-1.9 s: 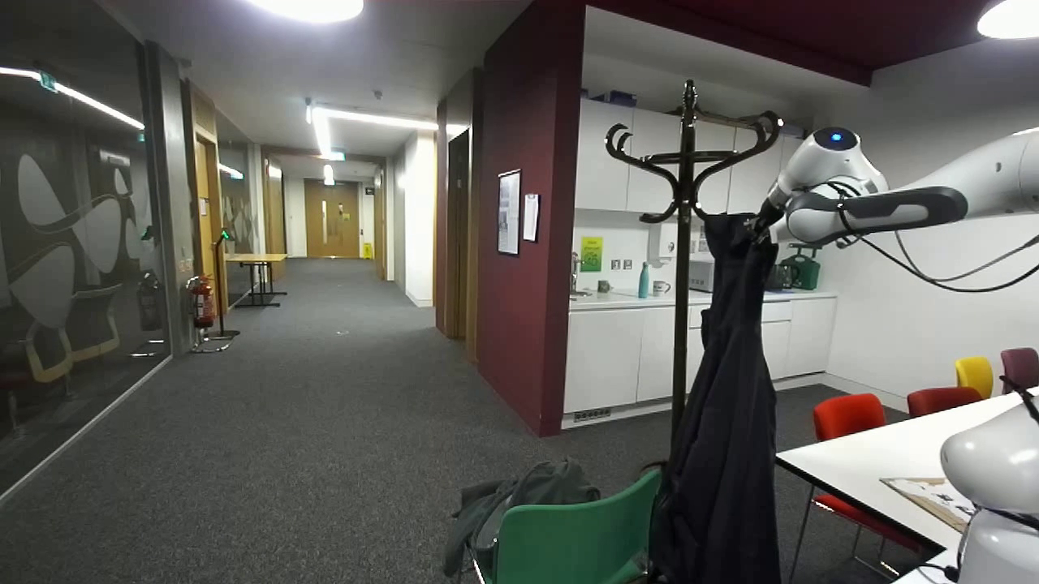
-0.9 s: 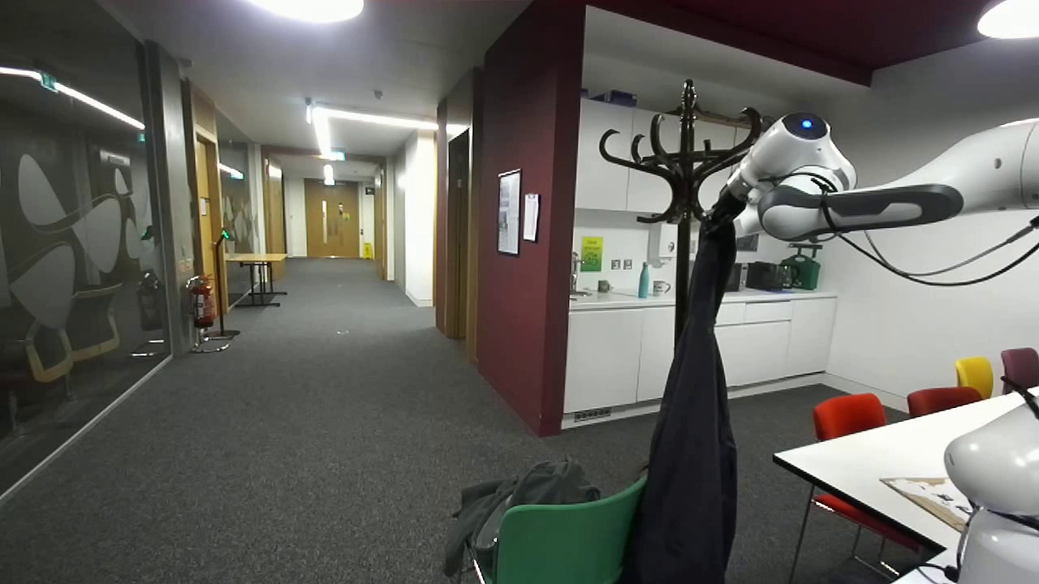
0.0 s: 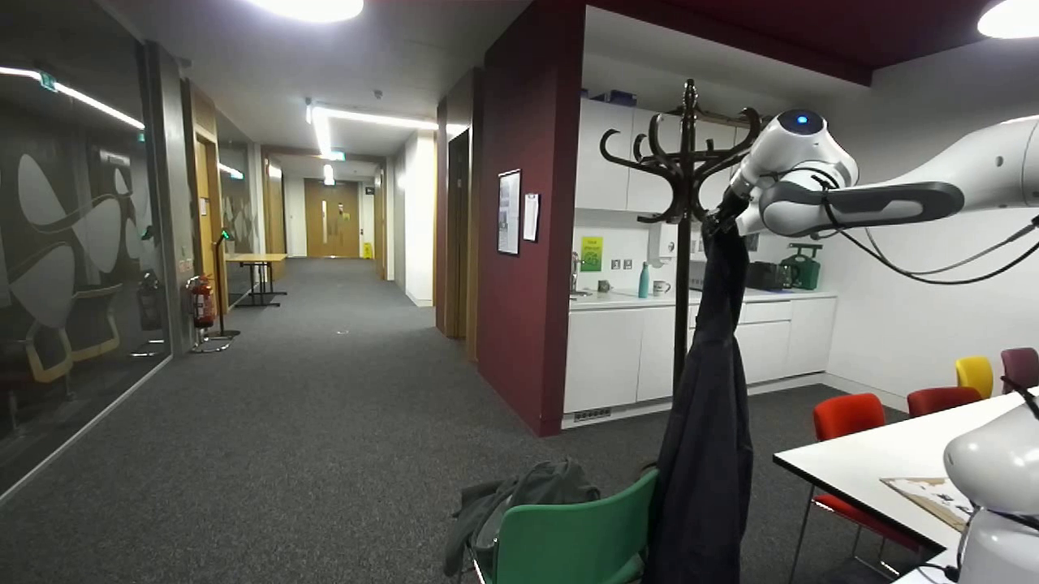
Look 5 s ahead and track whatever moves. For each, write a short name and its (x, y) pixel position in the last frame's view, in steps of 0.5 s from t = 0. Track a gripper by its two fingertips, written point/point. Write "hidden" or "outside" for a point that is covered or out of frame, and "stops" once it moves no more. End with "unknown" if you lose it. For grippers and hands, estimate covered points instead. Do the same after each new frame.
gripper: (721, 229)/(710, 232) (747, 221)/(716, 224) (764, 222)/(726, 223) (774, 225)/(737, 224) (767, 236)/(731, 234) (754, 243)/(734, 243) (743, 241)/(742, 241) (734, 223)/(733, 223) (720, 206)/(720, 206) (709, 190)/(708, 190) (692, 196)/(691, 196)

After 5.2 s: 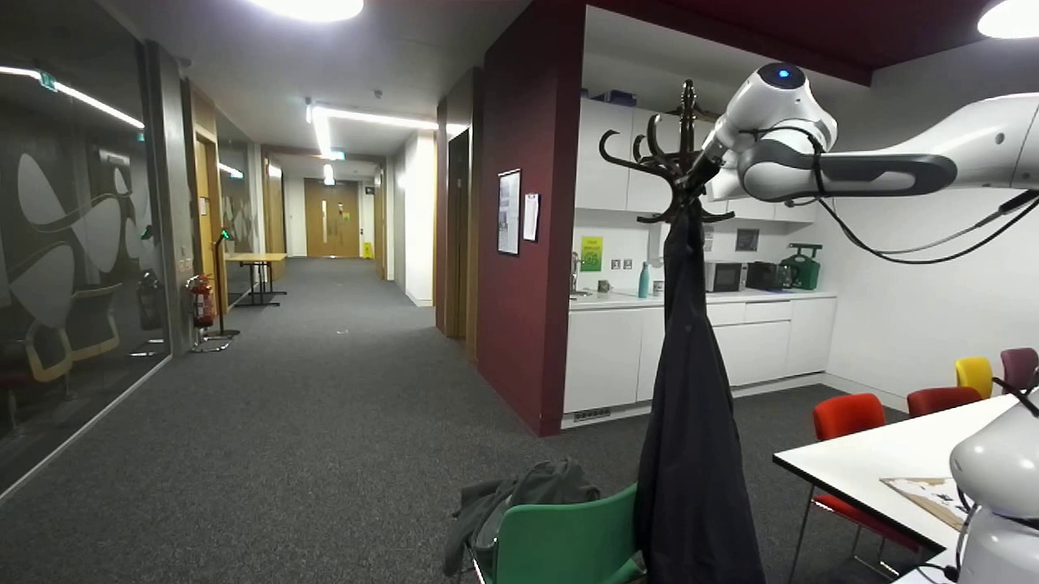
dark navy jacket: (693, 422) (681, 430) (670, 439) (663, 446) (658, 449) (654, 451) (649, 453) (643, 454) (640, 456) (644, 493) (648, 526)
gripper: (683, 203)/(683, 203) (670, 218)/(669, 218) (659, 232)/(658, 232) (645, 247)/(644, 247) (634, 253)/(633, 253) (633, 254)/(632, 254) (626, 265)/(626, 265) (606, 268)/(606, 268) (595, 271)/(595, 271) (588, 274)/(580, 276) (594, 261)/(571, 264)

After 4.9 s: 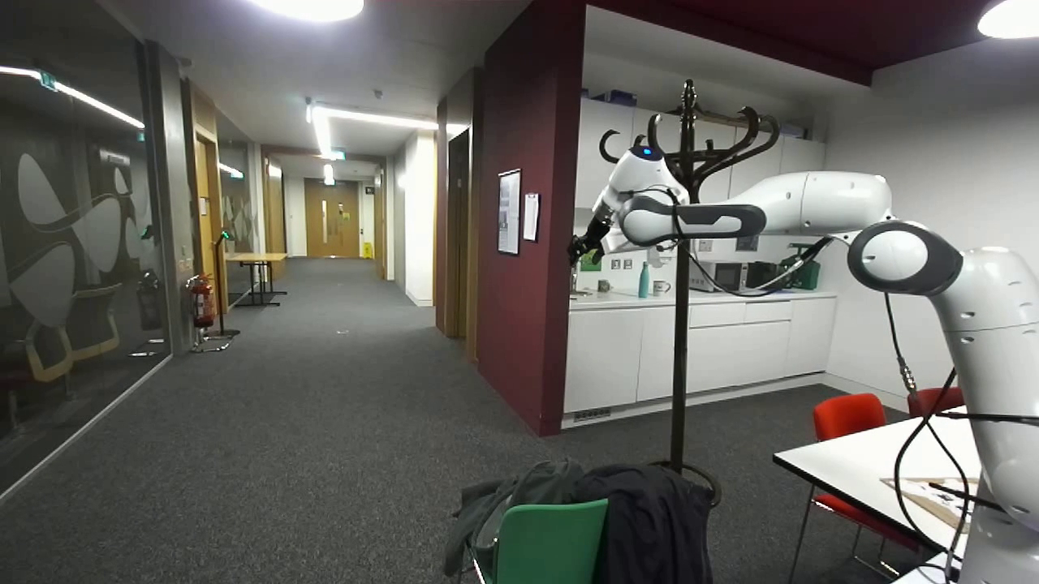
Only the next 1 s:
gripper: (592, 262)/(572, 265) (595, 252)/(568, 256) (602, 226)/(572, 229)

